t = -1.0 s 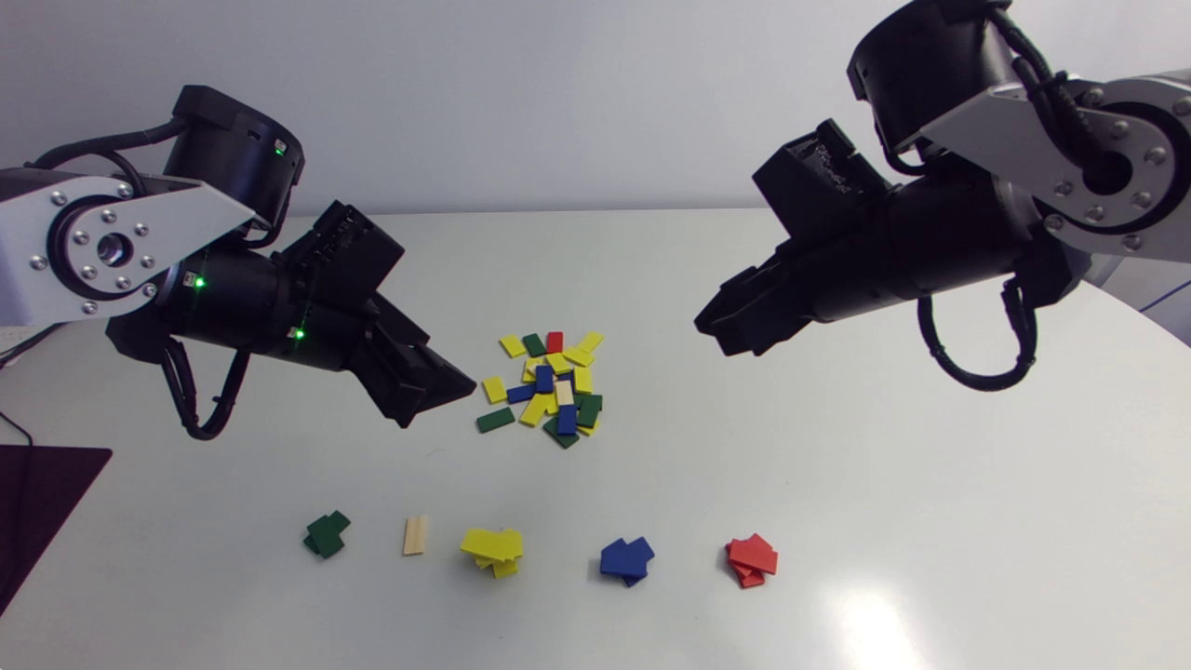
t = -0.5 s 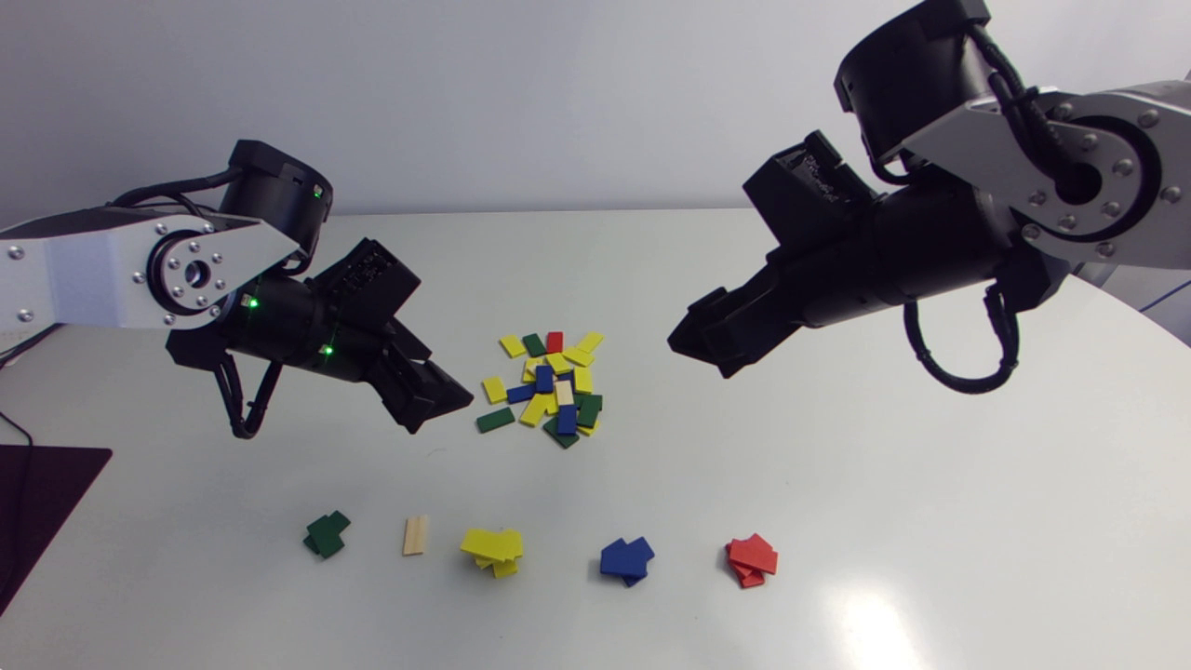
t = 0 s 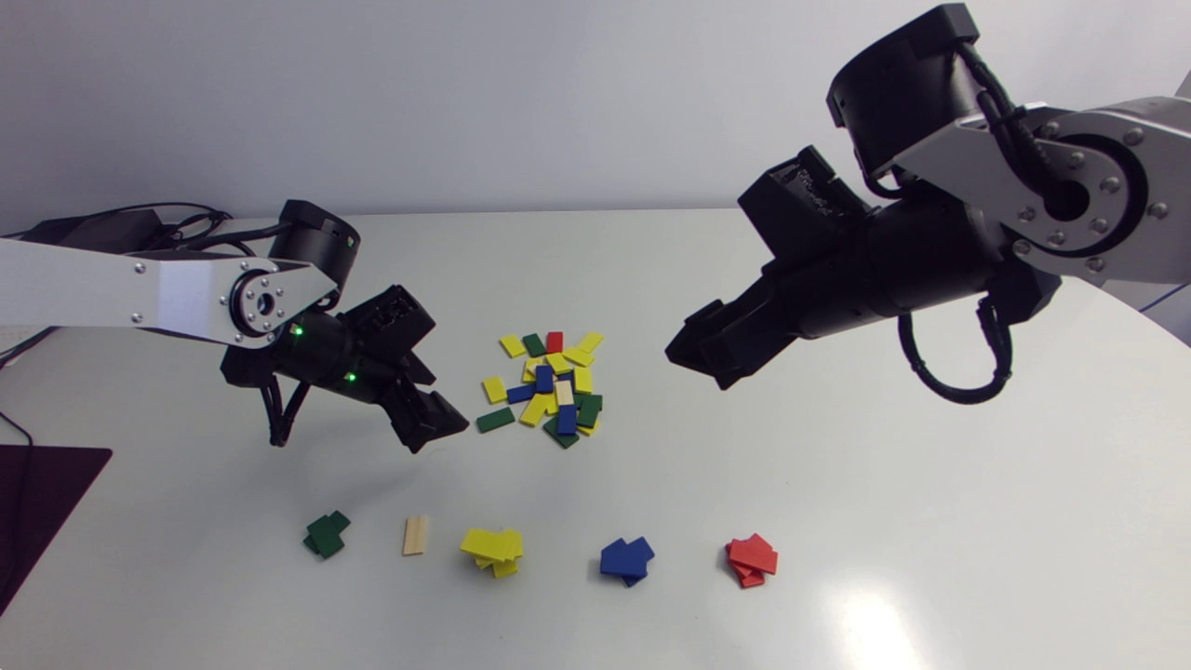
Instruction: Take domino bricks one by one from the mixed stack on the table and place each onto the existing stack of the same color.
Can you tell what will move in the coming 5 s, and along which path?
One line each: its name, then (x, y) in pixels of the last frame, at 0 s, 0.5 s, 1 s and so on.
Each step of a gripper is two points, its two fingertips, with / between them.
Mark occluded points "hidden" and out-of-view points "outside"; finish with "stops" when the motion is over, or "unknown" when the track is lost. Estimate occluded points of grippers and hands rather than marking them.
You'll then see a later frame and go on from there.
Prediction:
green domino brick: (495, 421) (495, 421) (495, 421) (493, 415) (491, 408) (486, 393) (350, 423) (313, 484) (315, 507) (318, 530) (319, 533)
left gripper: (467, 424)/(435, 380) (491, 458)/(467, 411) (504, 444)/(483, 400) (501, 431)/(485, 397) (495, 419)/(483, 396) (484, 400)/(476, 387) (348, 432)/(339, 417) (309, 495)/(300, 482) (312, 518)/(303, 504) (316, 541)/(306, 526) (318, 544)/(309, 529)
right gripper: (666, 352)/(685, 322) (664, 361)/(685, 331) (660, 369)/(679, 339) (660, 376)/(680, 346) (663, 382)/(683, 352) (666, 387)/(685, 359) (659, 391)/(702, 352) (649, 400)/(703, 350) (655, 409)/(709, 357) (660, 417)/(715, 365) (661, 419)/(717, 367)

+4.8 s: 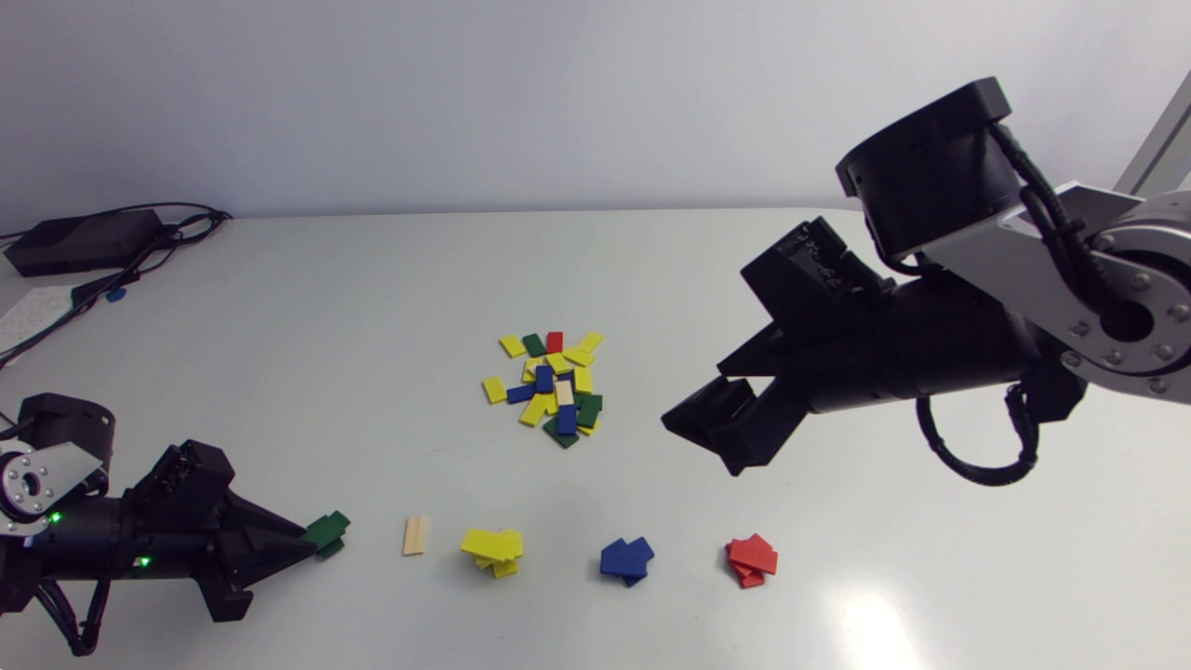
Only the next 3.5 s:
left gripper: (316, 545)/(307, 530) (320, 542)/(311, 527) (319, 542)/(306, 525) (308, 463)/(281, 434) (383, 412)/(347, 374) (400, 392)/(370, 362) (401, 386)/(369, 355) (404, 389)/(361, 350)

